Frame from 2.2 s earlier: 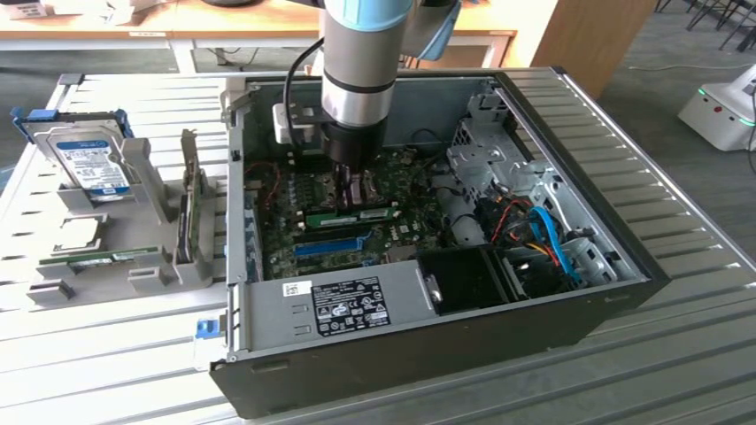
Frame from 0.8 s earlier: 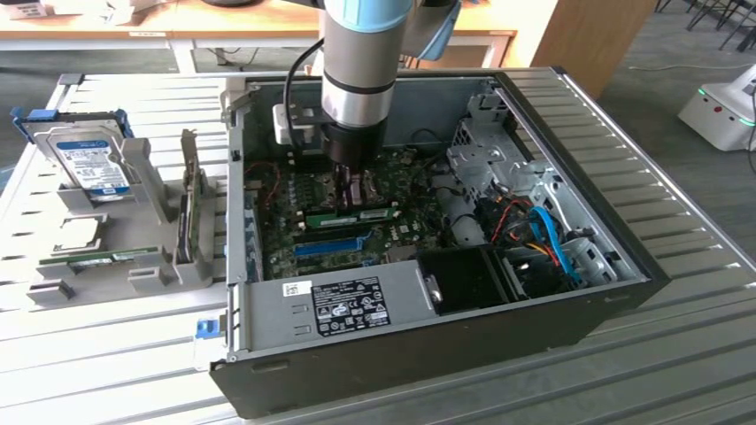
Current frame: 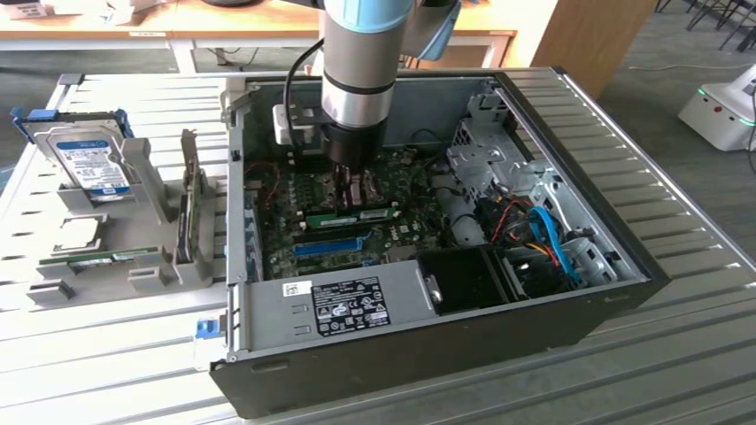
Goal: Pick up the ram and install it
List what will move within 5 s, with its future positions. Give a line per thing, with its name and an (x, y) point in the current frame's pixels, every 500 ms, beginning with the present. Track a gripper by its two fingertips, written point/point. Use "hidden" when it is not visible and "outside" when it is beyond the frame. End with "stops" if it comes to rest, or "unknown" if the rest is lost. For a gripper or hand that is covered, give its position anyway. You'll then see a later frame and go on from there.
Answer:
black gripper: (344, 216)/(344, 214) (344, 216)/(344, 214) (344, 216)/(344, 214) (344, 216)/(344, 214) (344, 216)/(344, 214) (344, 214)/(344, 211) (344, 209)/(344, 207) (344, 205)/(344, 203) (345, 201)/(345, 199) (345, 196)/(345, 194) (346, 191)/(346, 189)

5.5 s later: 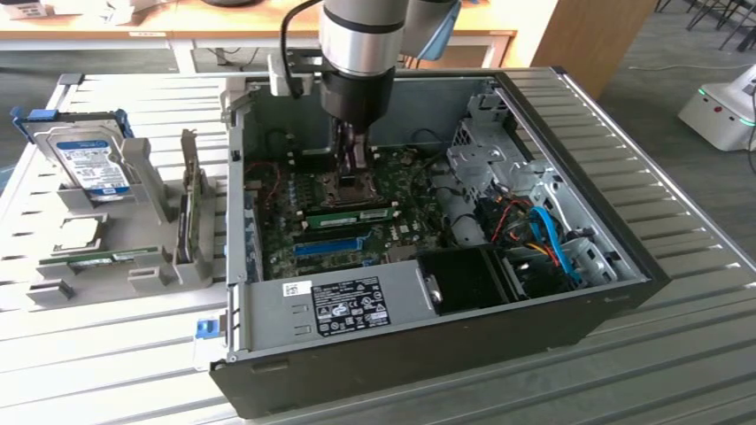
black gripper: (346, 187)/(346, 184) (347, 181)/(347, 179) (347, 176)/(347, 173) (348, 171)/(348, 169) (348, 167)/(348, 165) (348, 163)/(348, 161) (350, 162)/(350, 160) (352, 161)/(352, 159) (354, 161)/(354, 158) (359, 161)/(359, 158) (364, 160)/(364, 158)

